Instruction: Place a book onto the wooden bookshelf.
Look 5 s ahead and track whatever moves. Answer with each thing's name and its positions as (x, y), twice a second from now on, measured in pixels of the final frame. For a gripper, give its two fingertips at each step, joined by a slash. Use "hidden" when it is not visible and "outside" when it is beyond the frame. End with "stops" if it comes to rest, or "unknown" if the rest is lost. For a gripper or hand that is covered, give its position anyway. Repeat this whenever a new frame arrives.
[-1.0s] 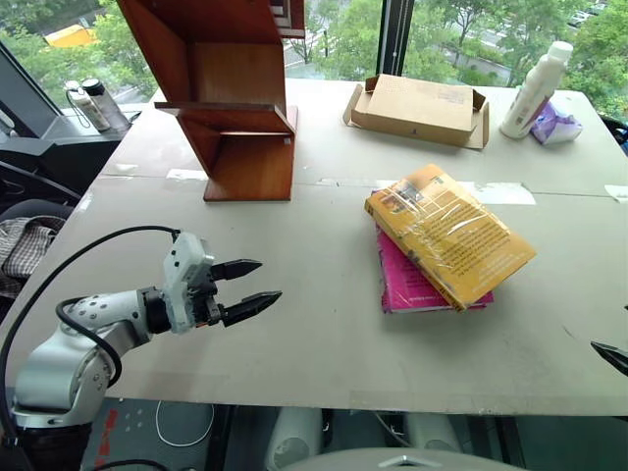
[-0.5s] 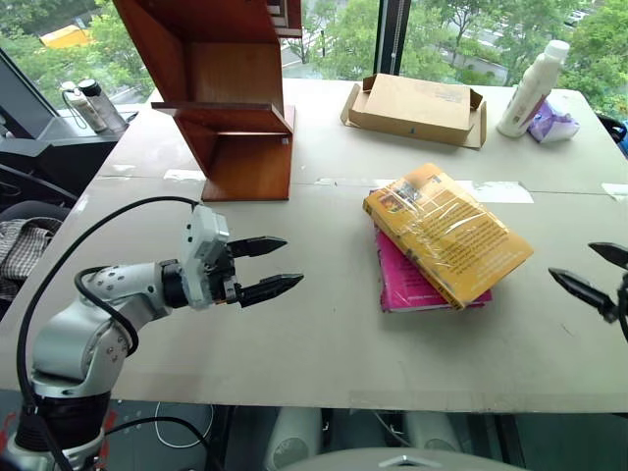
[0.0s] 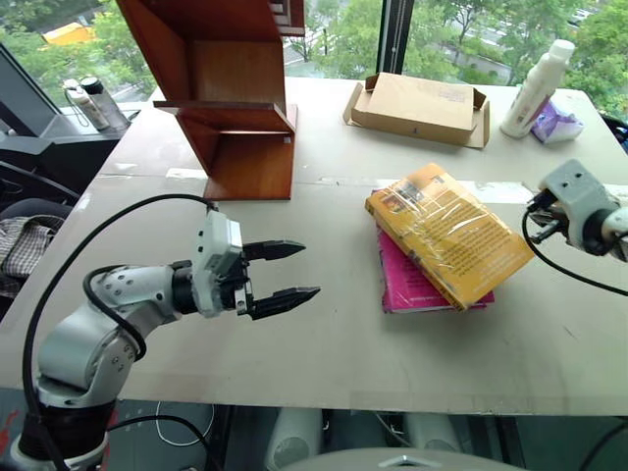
yellow book: (448, 235) (427, 243) (410, 249) (410, 249) (410, 249) (394, 238) (367, 219) (312, 80) (254, 32) (233, 80) (221, 82)
left gripper: (306, 246)/(321, 288) (300, 252)/(316, 293) (293, 254)/(313, 289) (324, 265)/(334, 265) (367, 254)/(377, 238) (366, 241)/(375, 224) (339, 225)/(345, 210) (310, 99)/(317, 84) (268, 35)/(272, 19) (233, 81)/(232, 59) (233, 84)/(234, 77)
right gripper: (530, 203)/(527, 210) (490, 210)/(487, 217) (483, 210)/(479, 216) (560, 240)/(537, 281) (588, 254)/(558, 310) (584, 246)/(555, 301) (568, 227)/(544, 279) (563, 159)/(542, 209) (531, 143)/(513, 191) (523, 143)/(505, 192) (533, 135)/(514, 190)

